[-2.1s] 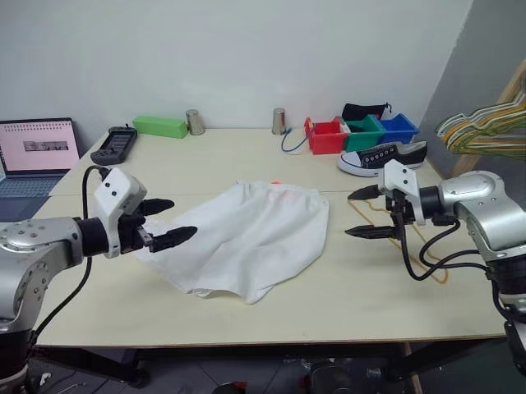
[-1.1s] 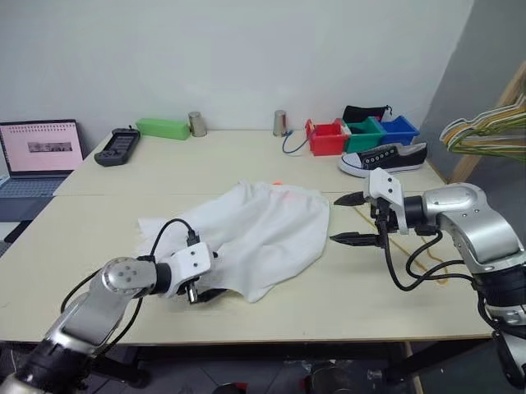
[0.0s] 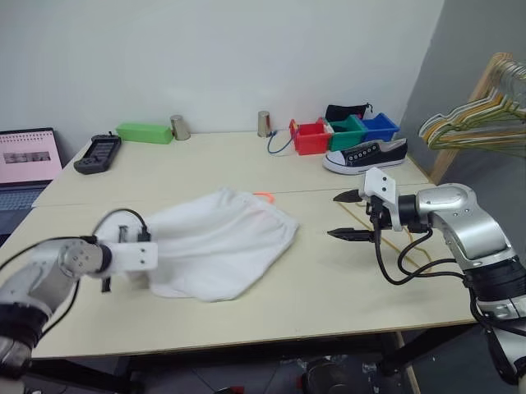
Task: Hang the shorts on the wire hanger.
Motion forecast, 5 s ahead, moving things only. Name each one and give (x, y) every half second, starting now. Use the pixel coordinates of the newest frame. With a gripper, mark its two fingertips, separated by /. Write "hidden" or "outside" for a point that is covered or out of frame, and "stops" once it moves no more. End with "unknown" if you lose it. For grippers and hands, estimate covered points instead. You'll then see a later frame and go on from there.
white shorts: (205, 245) (196, 241) (189, 240) (211, 228) (215, 227) (215, 231) (215, 235) (219, 238) (226, 242) (230, 244) (230, 244)
yellow wire hanger: (388, 228) (378, 225) (380, 224) (406, 236) (408, 236) (403, 234) (398, 230) stops
left gripper: (154, 269)/(154, 263) (168, 237)/(167, 231) (110, 273)/(108, 245) (164, 307)/(146, 272) (194, 305)/(176, 272) (222, 299)/(205, 265) (250, 296)/(234, 261) (230, 292)/(217, 269) (196, 289)/(189, 277) (176, 287)/(173, 283) (179, 290)/(177, 286)
right gripper: (327, 232)/(333, 199) (310, 245)/(308, 211) (284, 251)/(274, 218) (277, 245)/(271, 218) (297, 230)/(295, 225) (300, 235)/(299, 229) (298, 238)/(298, 230) (305, 239)/(306, 231) (314, 242)/(315, 235) (324, 251)/(323, 241) (328, 275)/(321, 249)

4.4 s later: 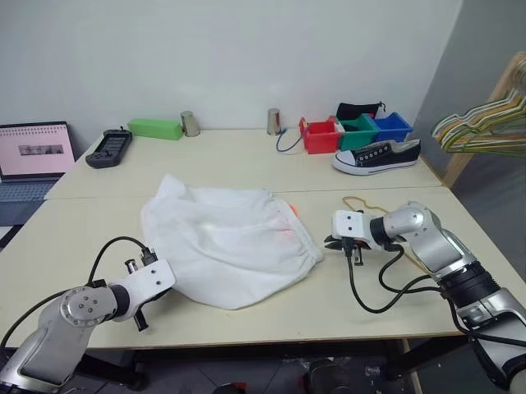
white shorts: (230, 244) (230, 244) (230, 242) (229, 241) (236, 239) (277, 258) (272, 242) (253, 119) (250, 199) (249, 236) (246, 157)
yellow wire hanger: (395, 229) (397, 230) (396, 230) (397, 230) (400, 232) (406, 234) (393, 228) (383, 221) (386, 223) (383, 223) (386, 220)
left gripper: (175, 286)/(173, 282) (178, 289)/(176, 285) (182, 285)/(179, 281) (184, 283)/(181, 279) (191, 282)/(190, 278) (218, 296)/(217, 289) (206, 260)/(204, 255) (183, 174)/(181, 170) (191, 248)/(191, 243) (192, 216)/(191, 211) (177, 145)/(176, 140)
right gripper: (324, 246)/(324, 240) (327, 270)/(321, 247) (313, 268)/(306, 238) (304, 253)/(301, 243) (316, 248)/(315, 245) (367, 282)/(364, 277) (351, 256)/(349, 250) (317, 171)/(317, 165) (311, 225)/(309, 221) (319, 217)/(319, 210) (310, 158)/(311, 152)

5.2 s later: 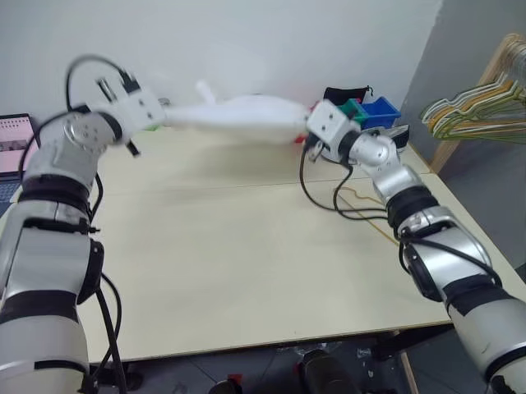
white shorts: (245, 117) (242, 201) (254, 238) (256, 253) (253, 258) (246, 263) (241, 266) (240, 267) (239, 267) (234, 269) (234, 269)
yellow wire hanger: (388, 218) (389, 222) (393, 225) (394, 225) (390, 223) (384, 221) (373, 218) (371, 218) (370, 212) (352, 180) (304, 149)
left gripper: (170, 116)/(168, 112) (167, 242)/(166, 237) (176, 291)/(175, 286) (176, 311)/(178, 299) (204, 300)/(206, 273) (285, 248)/(276, 210) (315, 239)/(301, 202) (324, 243)/(309, 208) (318, 238)/(302, 204) (289, 203)/(270, 172) (243, 171)/(224, 143)
right gripper: (304, 131)/(305, 126) (309, 222)/(307, 218) (324, 278)/(322, 272) (331, 305)/(325, 291) (339, 291)/(335, 269) (359, 232)/(373, 212) (382, 225)/(398, 207) (390, 236)/(406, 223) (399, 231)/(403, 225) (386, 200)/(386, 194) (348, 157)/(347, 150)

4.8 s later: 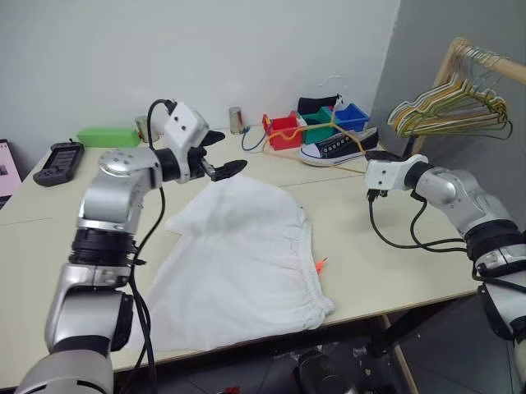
yellow wire hanger: (325, 144) (273, 156) (265, 158) (262, 157) (260, 156) (266, 165) (287, 177) (300, 182) (319, 190) (338, 199) (374, 242)
left gripper: (247, 162)/(225, 135) (236, 185)/(223, 155) (239, 208)/(231, 180) (235, 198)/(230, 180) (231, 189)/(228, 180) (232, 185)/(231, 179) (249, 181)/(249, 175) (255, 183)/(254, 174) (255, 193)/(248, 172) (254, 204)/(241, 170) (263, 249)/(241, 215)
right gripper: (367, 161)/(365, 154) (320, 150)/(320, 144) (313, 148)/(314, 143) (318, 163)/(318, 151) (323, 178)/(322, 160) (327, 183)/(339, 161) (326, 184)/(341, 167) (337, 186)/(340, 180) (355, 205)/(358, 200) (374, 224)/(376, 220) (394, 300)/(394, 295)

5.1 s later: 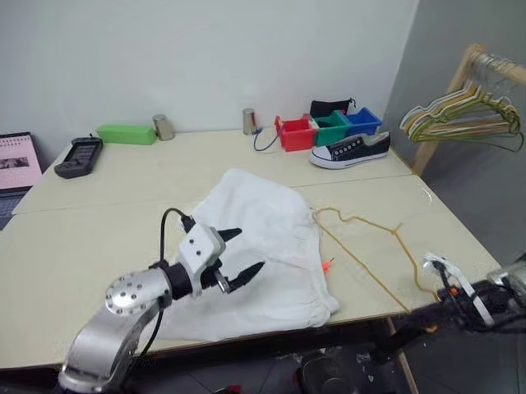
white shorts: (242, 266) (256, 263) (269, 261) (272, 260) (273, 259) (267, 257) (262, 256) stops
yellow wire hanger: (383, 255) (386, 290) (406, 301) (414, 306) (419, 316) (396, 305) (373, 292) (365, 283) (362, 288) (358, 271) (355, 259)
left gripper: (265, 262)/(242, 230) (265, 272)/(241, 240) (267, 275)/(244, 243) (267, 282)/(244, 250) (270, 282)/(248, 249) (274, 282)/(253, 248) stops
right gripper: (398, 323)/(398, 318) (398, 363)/(398, 357) (420, 384)/(420, 378) (432, 391)/(432, 385) (443, 392)/(443, 392) (420, 391)/(420, 390) (394, 376)/(394, 370) (377, 360)/(377, 354) (366, 362)/(366, 357) (348, 334)/(348, 329) (342, 315)/(342, 311)

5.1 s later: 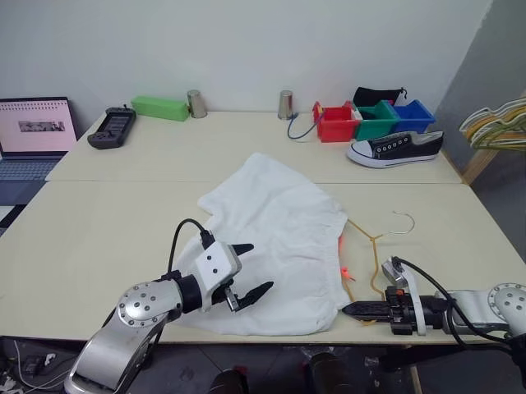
white shorts: (263, 253) (263, 242) (256, 229) (240, 227) (227, 232) (215, 236) stops
yellow wire hanger: (355, 257) (356, 213) (328, 164) (281, 157) (270, 153) (266, 153) stops
left gripper: (274, 282)/(254, 246) (274, 278)/(254, 242) (246, 183)/(228, 143) (239, 150)/(233, 107) (240, 167)/(243, 130) (245, 157)/(246, 136) (246, 150)/(247, 140) (244, 157)/(246, 133) (241, 164)/(244, 126) (237, 169)/(241, 128) (234, 172)/(238, 132)
right gripper: (342, 312)/(342, 308) (342, 268)/(342, 263) (349, 209)/(350, 205) (321, 182)/(323, 177) (314, 173)/(316, 168) stops

